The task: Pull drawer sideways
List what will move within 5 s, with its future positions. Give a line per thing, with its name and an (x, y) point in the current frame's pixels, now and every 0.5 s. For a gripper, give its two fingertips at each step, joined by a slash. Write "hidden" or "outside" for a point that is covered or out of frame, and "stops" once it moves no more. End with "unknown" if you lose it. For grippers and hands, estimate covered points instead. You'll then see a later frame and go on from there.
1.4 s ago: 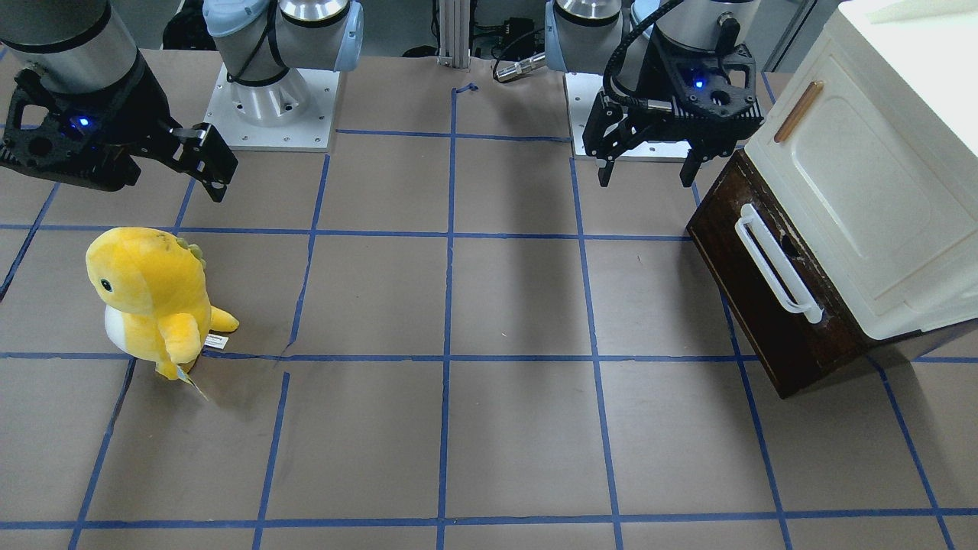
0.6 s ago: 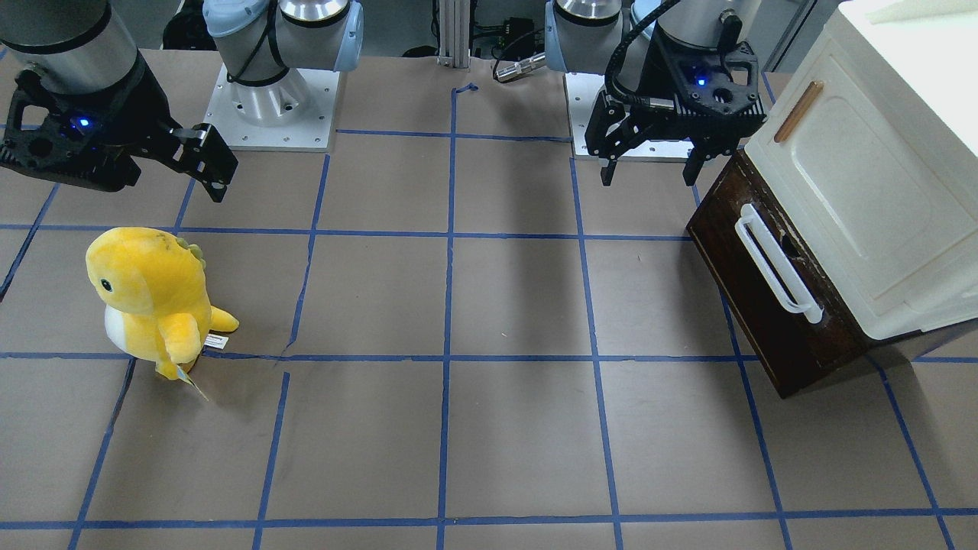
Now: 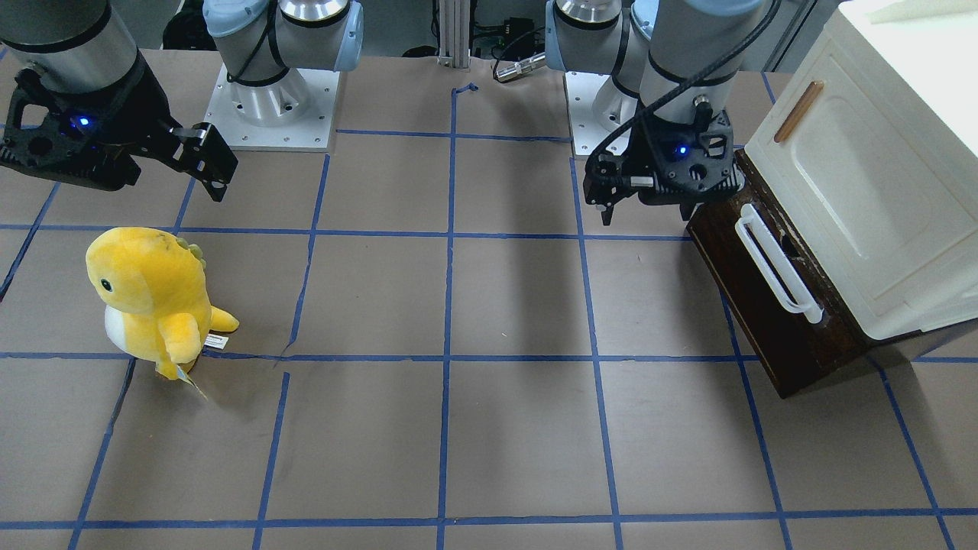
robot's left gripper: (680, 216)/(608, 222) (675, 244)/(609, 258) (702, 257)/(644, 269) (735, 271)/(686, 278) (777, 274)/(728, 279) (798, 272)/(749, 277) (797, 273)/(756, 276) (789, 274)/(770, 276) stops

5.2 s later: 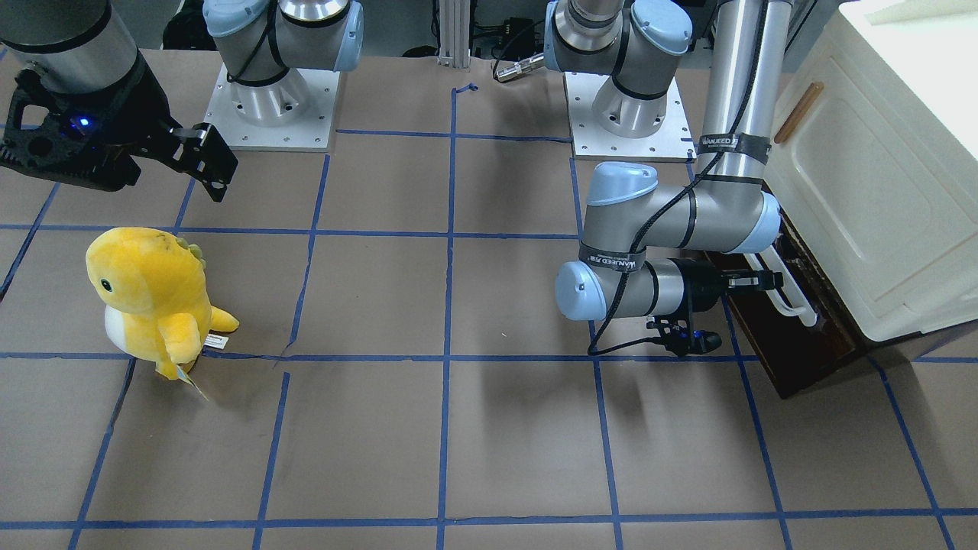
dark brown drawer with white handle: (784, 270) (779, 271) (775, 272) (770, 273) (766, 273) (763, 274) stops
robot's left gripper: (783, 279)/(768, 280) (775, 280)/(760, 281) (766, 282)/(751, 283) (757, 283)/(743, 284) (750, 284)/(736, 285) (744, 285)/(730, 285) (737, 285)/(724, 285) (735, 286)/(722, 286) (745, 283)/(708, 284) (719, 263)/(661, 271) (655, 208)/(584, 213)

